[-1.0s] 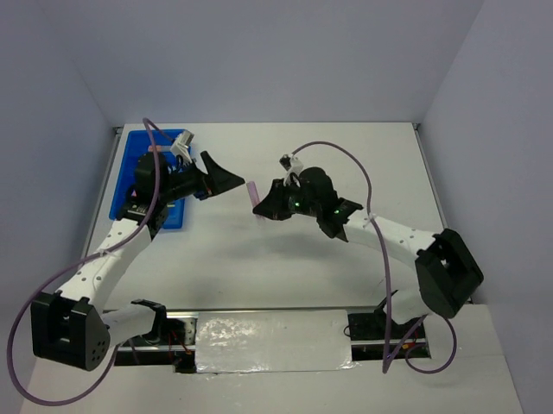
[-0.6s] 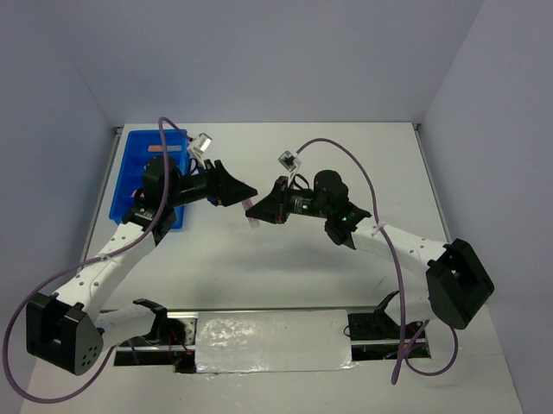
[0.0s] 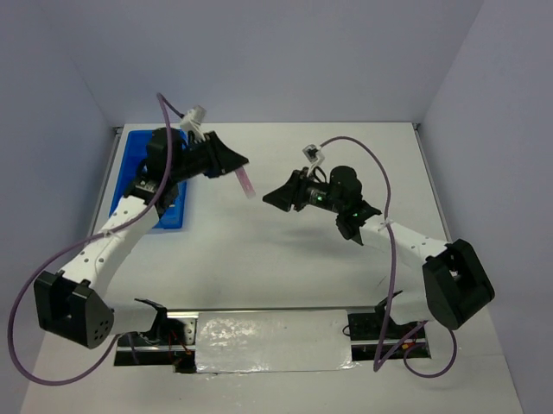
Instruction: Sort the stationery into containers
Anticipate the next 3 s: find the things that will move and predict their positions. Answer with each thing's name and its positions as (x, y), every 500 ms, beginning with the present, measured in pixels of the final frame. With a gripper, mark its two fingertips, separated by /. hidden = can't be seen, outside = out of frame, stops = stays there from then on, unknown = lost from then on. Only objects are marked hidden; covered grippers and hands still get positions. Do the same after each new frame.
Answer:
pink highlighter: (245, 181) (174, 147) (153, 130) (155, 151) stops
robot's left gripper: (241, 160)/(246, 159) (160, 144)/(162, 137) (139, 130)/(139, 124) (137, 143)/(139, 122) (126, 121)/(137, 96) (156, 190)/(187, 184) (113, 224)/(148, 217)
robot's right gripper: (263, 197)/(271, 194) (282, 201)/(292, 201) (280, 202)/(289, 203) (278, 200)/(288, 201) (294, 191)/(313, 189) (362, 192)/(394, 187) (401, 232)/(433, 226)

